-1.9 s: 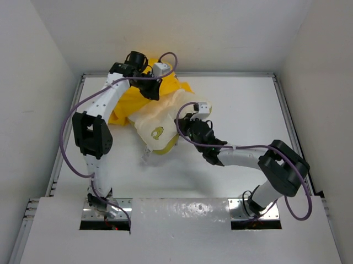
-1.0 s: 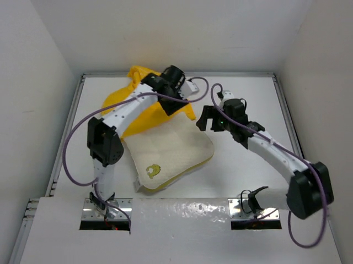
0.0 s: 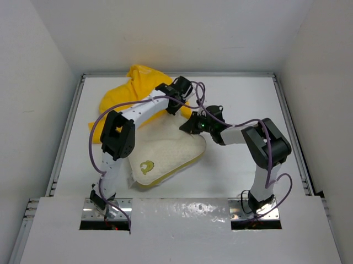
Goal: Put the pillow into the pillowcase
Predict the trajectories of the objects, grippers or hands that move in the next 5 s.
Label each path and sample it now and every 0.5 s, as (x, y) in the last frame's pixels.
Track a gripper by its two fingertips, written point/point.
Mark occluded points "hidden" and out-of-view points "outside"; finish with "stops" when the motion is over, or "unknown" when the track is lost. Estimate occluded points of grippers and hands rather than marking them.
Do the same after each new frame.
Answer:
cream pillow with yellow-green band: (163, 146) (161, 145) (161, 145) (161, 144) (166, 138) (173, 134) (173, 134) (173, 133) (170, 122) (163, 106) (162, 112)
yellow Pikachu pillowcase: (137, 102) (142, 97) (146, 97) (150, 95) (155, 92) (164, 91) (165, 91) (165, 90) (165, 86) (160, 78) (155, 83)
robot's left gripper: (170, 111)/(170, 111) (172, 109)/(173, 109) (161, 112)/(163, 115) (166, 104)/(166, 105) (173, 114)/(173, 115) (145, 88)/(159, 97) (107, 115)/(123, 120) (115, 113)/(123, 116) (126, 117)/(126, 117) (130, 113)/(130, 113) (125, 121)/(125, 122)
robot's right gripper: (181, 129)/(181, 129) (181, 122)/(182, 122) (183, 126)/(184, 126) (183, 126)/(183, 126) (192, 112)/(193, 113) (204, 107)/(220, 111) (137, 103)/(156, 98) (136, 127)/(153, 121) (145, 112)/(145, 112) (141, 78)/(141, 78) (129, 92)/(146, 91)

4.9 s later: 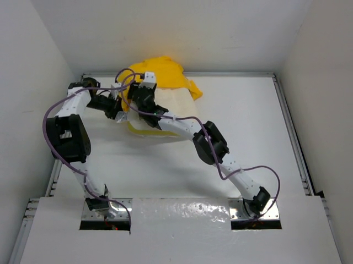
cream pillow with yellow-green band: (164, 106) (158, 131) (157, 132) (152, 135) (145, 138) (149, 143) (142, 144) (140, 83) (147, 41) (151, 17) (146, 11)
yellow Pikachu pillowcase: (160, 78) (138, 98) (136, 99) (141, 99) (148, 98) (148, 100) (156, 103) (166, 82) (164, 74) (159, 56) (149, 57)
robot's left gripper: (128, 119)/(128, 120) (106, 137)/(106, 137) (101, 143)/(101, 143) (102, 135)/(102, 135) (113, 127)/(114, 127) (113, 133)/(113, 133) (121, 115)/(122, 115) (115, 66)/(115, 66) (100, 37)/(101, 36) outside outside
robot's right gripper: (133, 86)/(145, 87) (157, 80)/(162, 78) (197, 96)/(201, 96) (173, 120)/(176, 119) (179, 122)/(189, 120) (181, 128)/(185, 127) (174, 135)/(174, 135) (193, 74)/(193, 74) (208, 40)/(208, 40) (220, 28)/(220, 28) (214, 1)/(214, 1)

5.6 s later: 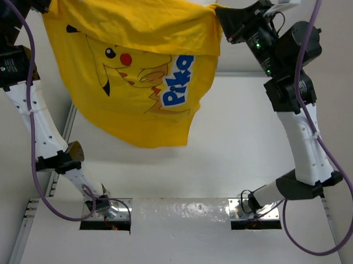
cream pillow with yellow-green band: (135, 11) (151, 24) (150, 19) (151, 12) (155, 9) (169, 36) (152, 32) (159, 13) (158, 59) (157, 3) (143, 75)
yellow Pikachu pillowcase: (135, 69) (153, 74) (148, 61) (151, 49) (157, 44) (169, 68) (158, 63) (160, 36) (164, 81) (157, 9) (144, 81)
robot's left gripper: outside (79, 2)/(80, 2) outside (84, 9)/(85, 9) (80, 4)/(81, 5) outside (88, 14)/(88, 14) outside (102, 60)/(103, 59) outside (81, 41)/(82, 41)
robot's right gripper: (219, 9)/(220, 9) (220, 40)/(220, 40) (220, 9)/(220, 9) (222, 25)/(222, 25) (218, 38)/(219, 38) (230, 6)/(230, 6) (219, 32)/(219, 32) (243, 2)/(243, 2) (200, 42)/(200, 42) outside (199, 55)/(199, 55)

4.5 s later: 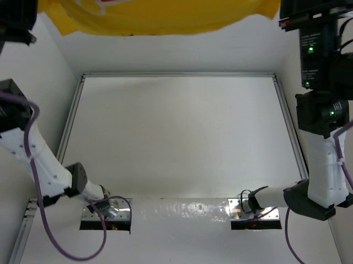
cream pillow with yellow-green band: (157, 3) (143, 76) (154, 10) (143, 122) (139, 148) (118, 129) (114, 126) (113, 125) (113, 117) (128, 112) (140, 108)
yellow Pikachu pillowcase: (157, 8) (144, 81) (154, 27) (143, 125) (140, 147) (124, 132) (120, 127) (115, 125) (114, 120) (130, 117) (139, 113)
robot's left gripper: outside (81, 41)/(82, 41) outside (70, 77)/(89, 86) (94, 108)/(109, 116) (93, 100)/(109, 108) (129, 114)/(139, 126) (129, 138)/(138, 155) (126, 134)/(127, 135) (148, 113)/(149, 114) (168, 110)/(169, 110)
robot's right gripper: outside (199, 55)/(199, 55) outside (197, 131)/(214, 125) (186, 145)/(201, 143) (146, 92)/(156, 95) (183, 84)/(200, 86) (176, 150)/(194, 146) (168, 154)/(185, 154) (206, 132)/(207, 132) (192, 114)/(198, 115)

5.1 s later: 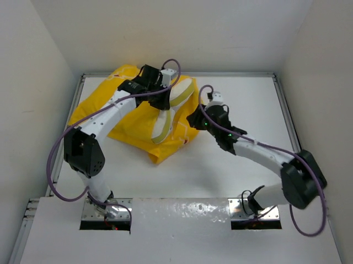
cream pillow with yellow-green band: (141, 107) (141, 107) (139, 108) (138, 110) (139, 114) (141, 111) (140, 112) (144, 114) (145, 113) (142, 110) (147, 115)
yellow Pikachu pillowcase: (139, 112) (139, 112) (138, 112) (138, 114) (138, 117) (139, 115) (139, 116) (142, 118) (143, 117) (141, 115) (145, 117)
robot's left gripper: (169, 107)/(170, 108) (170, 106)/(171, 107) (168, 107)/(169, 108) (164, 110)/(165, 110) (165, 122)/(166, 122) (168, 113)/(169, 114) (167, 117)/(168, 117) (170, 126)/(171, 127) (173, 115)/(174, 115) (169, 112)/(169, 112) (170, 119)/(170, 119)
robot's right gripper: (188, 117)/(192, 117) (171, 118)/(173, 118) (166, 121)/(172, 122) (174, 130)/(174, 130) (199, 142)/(199, 142) (166, 124)/(176, 123) (179, 134)/(179, 134) (206, 145)/(206, 145) (182, 134)/(188, 133) (173, 127)/(177, 127) (203, 140)/(203, 140)

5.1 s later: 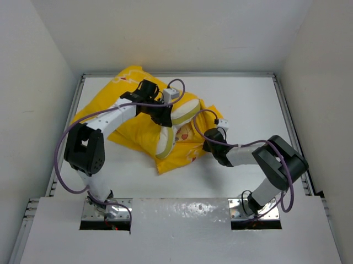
cream pillow with yellow-green band: (148, 116) (148, 119) (148, 118) (147, 117) (155, 116) (165, 120) (160, 126) (161, 124) (161, 123) (164, 123) (168, 123)
yellow Pikachu pillowcase: (146, 118) (148, 118) (147, 117) (146, 116) (158, 117) (162, 117) (161, 124) (162, 122) (161, 121) (162, 120) (164, 120)
robot's left gripper: (170, 124)/(171, 125) (169, 133)/(170, 134) (170, 130)/(171, 131) (169, 129)/(170, 129) (167, 131)/(167, 132) (182, 135)/(183, 136) (168, 151)/(168, 152) (175, 141)/(175, 142) (176, 141)/(176, 142) (175, 139)/(176, 140) (179, 144)/(179, 145)
robot's right gripper: (206, 143)/(206, 143) (202, 143)/(203, 143) (179, 132)/(189, 133) (180, 133)/(181, 133) (218, 135)/(218, 135) (214, 120)/(214, 120) (253, 97)/(253, 97) (198, 134)/(211, 134) (190, 145)/(204, 146) (207, 143)/(207, 143) (233, 125)/(233, 125)

